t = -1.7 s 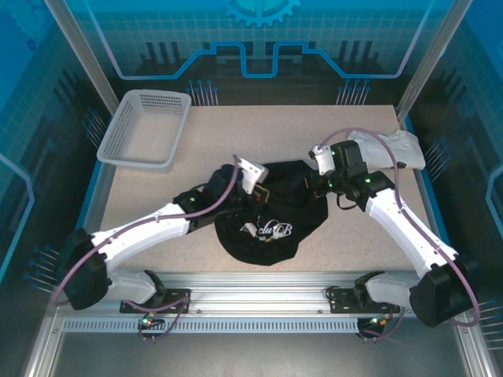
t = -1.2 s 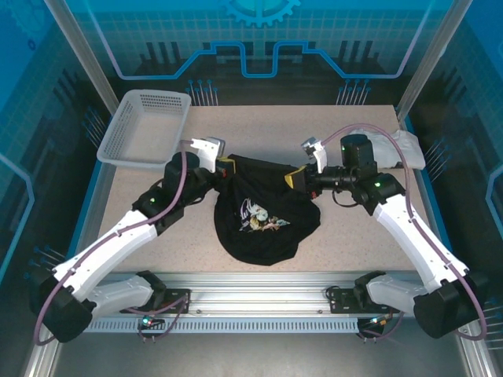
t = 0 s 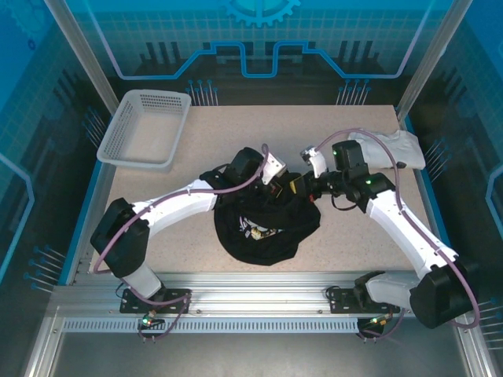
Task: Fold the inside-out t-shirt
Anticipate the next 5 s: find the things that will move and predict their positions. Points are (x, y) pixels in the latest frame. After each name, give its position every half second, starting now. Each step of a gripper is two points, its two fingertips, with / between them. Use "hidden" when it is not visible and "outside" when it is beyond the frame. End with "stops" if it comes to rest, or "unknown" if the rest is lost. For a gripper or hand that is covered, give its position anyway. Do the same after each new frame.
robot's left gripper: (279, 188)/(279, 189) (275, 186)/(276, 186) (257, 180)/(257, 180) (235, 184)/(247, 184) (242, 195)/(252, 199) (257, 203)/(264, 204) (248, 181)/(257, 183) (229, 178)/(242, 180) (253, 198)/(262, 199) (260, 194)/(269, 195) (272, 188)/(273, 188)
robot's right gripper: (292, 184)/(292, 184) (294, 199)/(307, 193) (283, 199)/(283, 199) (272, 200)/(272, 200) (274, 195)/(274, 195) (274, 195)/(274, 195) (275, 195)/(275, 195) (274, 191)/(274, 191) stops

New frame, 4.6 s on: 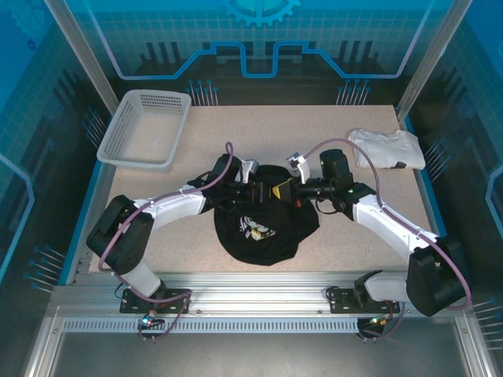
robot's left gripper: (261, 194)/(270, 194) (270, 185)/(270, 185) (256, 179)/(256, 179) (254, 177)/(254, 177) (253, 177)/(253, 177) (247, 177)/(247, 177) (232, 179)/(239, 180) (247, 192)/(256, 196) (266, 192)/(266, 192) (261, 185)/(261, 185) (260, 184)/(260, 184)
robot's right gripper: (275, 190)/(275, 189) (280, 190)/(280, 190) (285, 185)/(286, 184) (285, 188)/(296, 180) (259, 196)/(266, 190) (261, 186)/(261, 186) (261, 177)/(261, 177) (263, 174)/(263, 173) (275, 161)/(277, 161) (287, 185)/(293, 181) (270, 200)/(274, 198)

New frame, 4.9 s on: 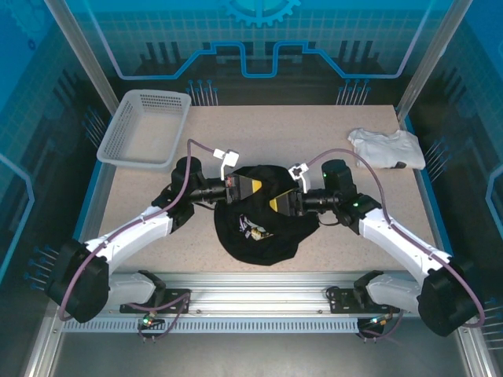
robot's left gripper: (260, 184)/(260, 184) (260, 185)/(260, 185) (249, 180)/(249, 180) (249, 183)/(249, 183) (249, 184)/(249, 184) (249, 184)/(249, 184) (249, 184)/(249, 184) (249, 185)/(249, 185) (249, 186)/(250, 186) (252, 195)/(258, 201) (254, 192)/(260, 198)
robot's right gripper: (271, 203)/(275, 201) (268, 190)/(271, 189) (279, 185)/(280, 185) (280, 185)/(280, 185) (301, 176)/(301, 176) (288, 188)/(294, 182) (255, 194)/(258, 190) (253, 184)/(258, 180) (259, 181)/(259, 181) (264, 177)/(264, 177) (256, 182)/(256, 182)

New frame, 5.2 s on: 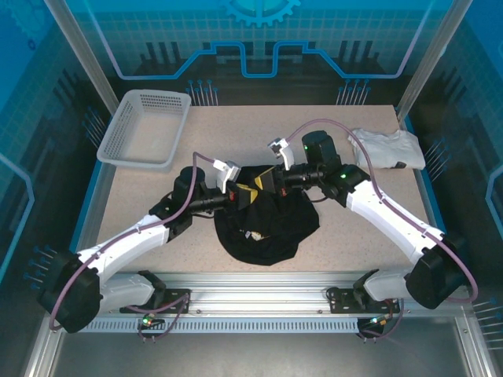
black printed t-shirt: (265, 214) (265, 214) (265, 214) (265, 214) (265, 214) (265, 214) (265, 214) (265, 215) (265, 215) (268, 209) (270, 203)
robot's left gripper: (256, 193)/(256, 193) (249, 194)/(249, 194) (245, 200)/(246, 201) (250, 232)/(254, 235) (238, 222)/(249, 229) (262, 242)/(273, 247) (263, 252)/(264, 252) (252, 264)/(255, 265) (229, 226)/(242, 226) (223, 208)/(233, 205) (226, 151)/(226, 151)
robot's right gripper: (257, 181)/(258, 180) (276, 202)/(284, 197) (283, 205)/(283, 205) (300, 217)/(300, 217) (304, 222)/(314, 219) (294, 220)/(304, 218) (300, 222)/(300, 222) (307, 233)/(311, 233) (292, 206)/(305, 204) (277, 185)/(285, 185) (300, 130)/(300, 130)

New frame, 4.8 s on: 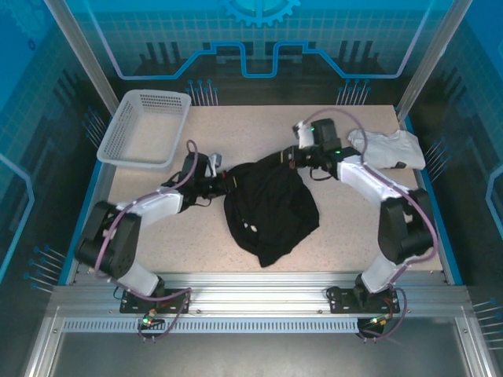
black printed t-shirt: (270, 205) (271, 201) (272, 200) (271, 201) (271, 206) (273, 212) (273, 214) (272, 216) (268, 211) (259, 191) (252, 168)
robot's left gripper: (235, 184)/(235, 184) (219, 168)/(220, 168) (220, 187)/(221, 187) (218, 187)/(219, 187) (219, 154)/(220, 154) (219, 158)/(224, 158) (219, 172)/(231, 172) (253, 181)/(255, 182) (248, 157)/(248, 157) (242, 127)/(242, 127) (240, 55)/(241, 56)
robot's right gripper: (282, 157)/(282, 157) (310, 170)/(318, 166) (274, 200)/(288, 191) (255, 197)/(255, 197) (291, 162)/(291, 162) (293, 158)/(293, 158) (291, 155)/(291, 155) (293, 146)/(295, 145) (293, 188)/(309, 182) (293, 205)/(293, 205) (252, 208)/(252, 207)

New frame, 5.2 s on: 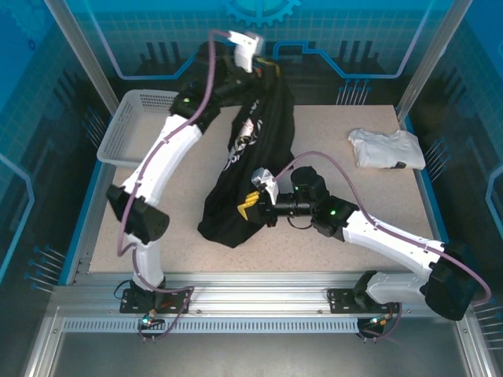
black printed t-shirt: (253, 163) (266, 191) (266, 192) (267, 192) (268, 191) (269, 189) (266, 190) (260, 192) (263, 197) (265, 198) (268, 199)
robot's left gripper: (275, 65)/(277, 66) (243, 143)/(261, 148) (225, 183)/(243, 185) (244, 183)/(258, 188) (252, 175)/(253, 175) (256, 161)/(256, 162) (253, 164)/(253, 164) (229, 150)/(233, 151) (233, 181)/(249, 183) (245, 185)/(246, 185) (242, 186)/(254, 189)
robot's right gripper: (240, 208)/(241, 205) (254, 198)/(263, 187) (266, 185)/(278, 180) (286, 213)/(292, 211) (280, 212)/(291, 206) (277, 180)/(291, 170) (279, 164)/(286, 159) (267, 169)/(267, 169) (267, 169)/(267, 169) (286, 157)/(286, 157) (278, 164)/(278, 164)

